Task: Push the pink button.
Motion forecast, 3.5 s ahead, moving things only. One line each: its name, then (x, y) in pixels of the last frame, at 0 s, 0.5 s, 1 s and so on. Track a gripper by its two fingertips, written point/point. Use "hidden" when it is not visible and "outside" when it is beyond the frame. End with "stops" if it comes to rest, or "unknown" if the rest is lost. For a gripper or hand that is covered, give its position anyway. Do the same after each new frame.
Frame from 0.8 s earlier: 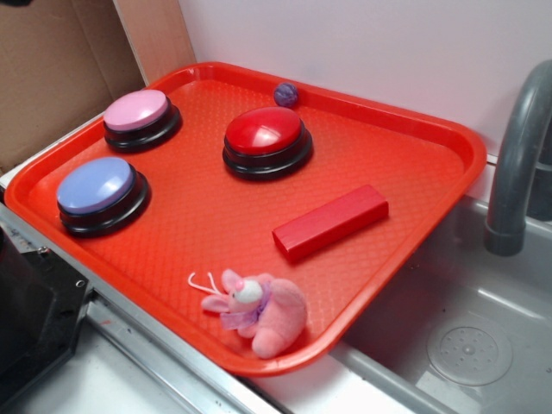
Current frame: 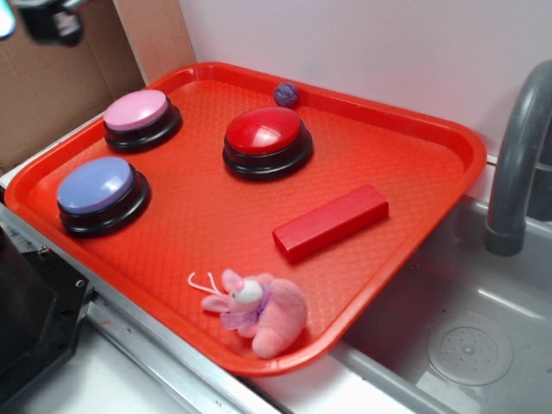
robot's right gripper: (14, 37)/(70, 44) (96, 59)/(148, 63) (111, 98)/(162, 98) (108, 101)/(159, 103) (78, 65)/(132, 67) (68, 46)/(123, 49) (60, 26)/(116, 26) (49, 15)/(106, 13)

